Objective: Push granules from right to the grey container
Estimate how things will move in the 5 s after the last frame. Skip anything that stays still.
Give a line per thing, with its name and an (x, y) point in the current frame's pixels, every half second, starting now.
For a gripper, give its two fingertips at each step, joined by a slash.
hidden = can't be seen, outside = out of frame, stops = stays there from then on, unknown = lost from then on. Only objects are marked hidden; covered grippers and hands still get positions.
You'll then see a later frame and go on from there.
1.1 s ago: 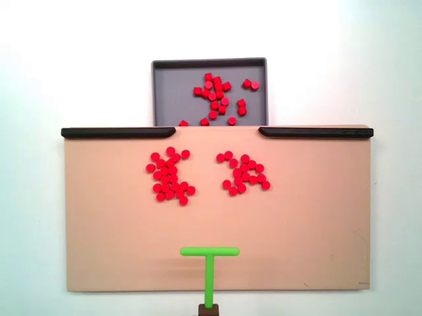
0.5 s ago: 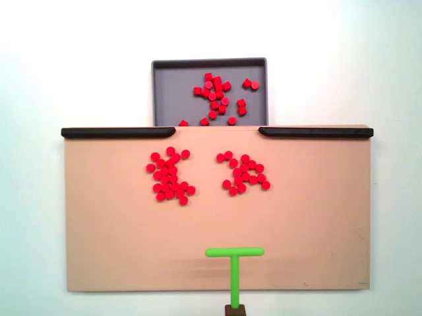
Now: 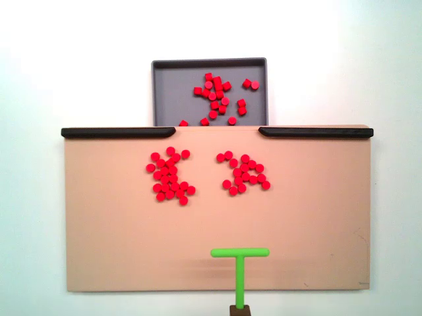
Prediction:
green T-shaped pusher: (240, 279) (240, 279) (247, 278) (255, 277) (262, 276) (332, 245) (328, 195) (324, 191) (315, 188) (306, 185) (296, 176)
black robot gripper: outside outside outside outside (297, 305)/(278, 315) (367, 246)/(356, 269) (362, 194)/(354, 217) (359, 191)/(351, 213) (350, 188)/(343, 210) (340, 185)/(334, 206) (330, 175)/(324, 197)

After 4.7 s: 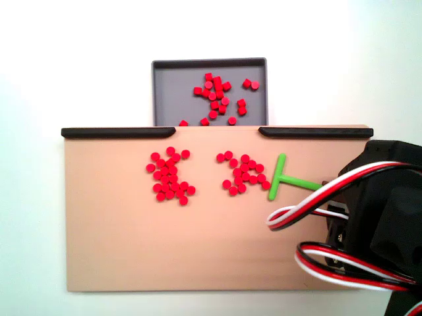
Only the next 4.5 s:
green T-shaped pusher: (302, 184) (292, 171) (284, 169) (276, 164) (269, 150) (247, 136) (242, 103) (233, 169) (223, 235) (218, 274)
pile of red granules: (243, 173) (241, 173) (236, 172) (231, 170) (226, 169) (225, 169) hidden hidden hidden (225, 169)
black robot gripper: (336, 184)/(330, 205) (326, 170)/(320, 192) (317, 167)/(311, 189) (308, 165)/(301, 185) (301, 162)/(287, 180) (276, 153)/(258, 166) (256, 144)/(233, 147) outside outside outside

